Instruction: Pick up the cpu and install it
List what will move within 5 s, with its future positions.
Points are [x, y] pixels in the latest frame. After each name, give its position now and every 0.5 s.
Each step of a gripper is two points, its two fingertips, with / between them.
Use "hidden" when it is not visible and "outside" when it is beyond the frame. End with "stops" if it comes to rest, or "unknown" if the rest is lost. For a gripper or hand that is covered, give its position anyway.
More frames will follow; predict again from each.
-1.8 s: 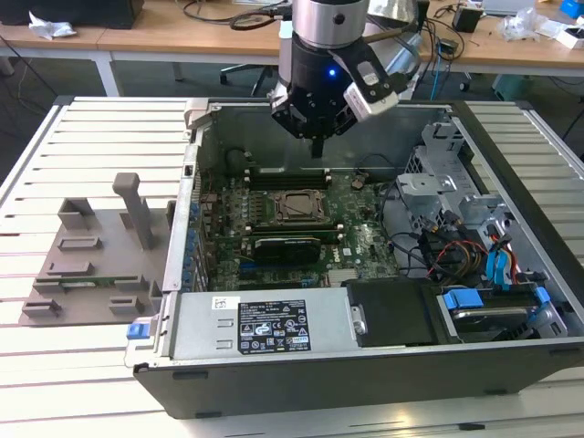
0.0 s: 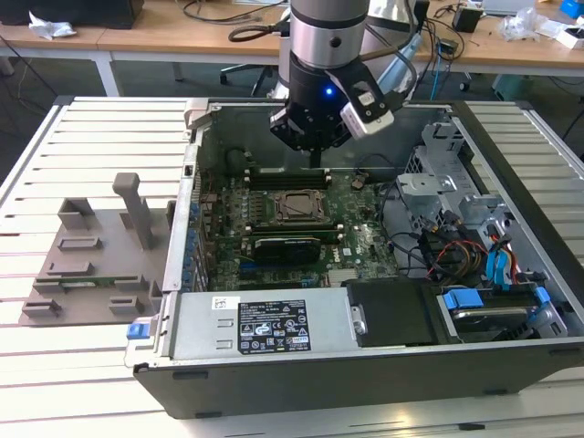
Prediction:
gripper: [313, 167]/[313, 167] [313, 169]/[312, 169] [311, 179]/[311, 179] [310, 189]/[310, 189] [308, 199]/[308, 199] [305, 206]/[304, 206] [300, 211]/[299, 211] [285, 219]/[285, 219] [279, 224]/[278, 224] [275, 226]/[275, 226] [274, 224]/[273, 224]

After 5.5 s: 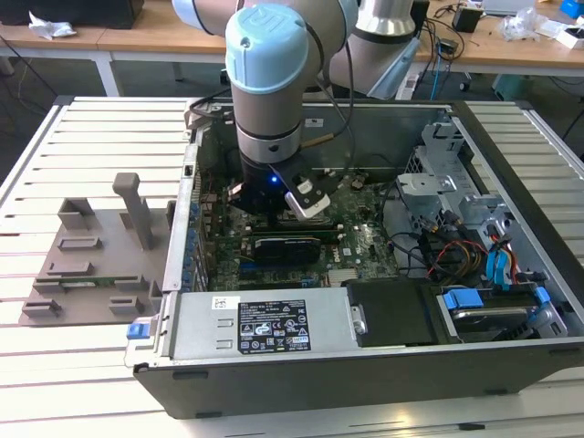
gripper: [272, 223]/[272, 223] [272, 222]/[271, 222] [272, 222]/[271, 222] [276, 218]/[275, 218] [288, 216]/[287, 216] [298, 212]/[297, 212] [299, 210]/[299, 210] [300, 205]/[299, 205] [301, 195]/[300, 195] [302, 182]/[302, 182] [303, 177]/[302, 177]

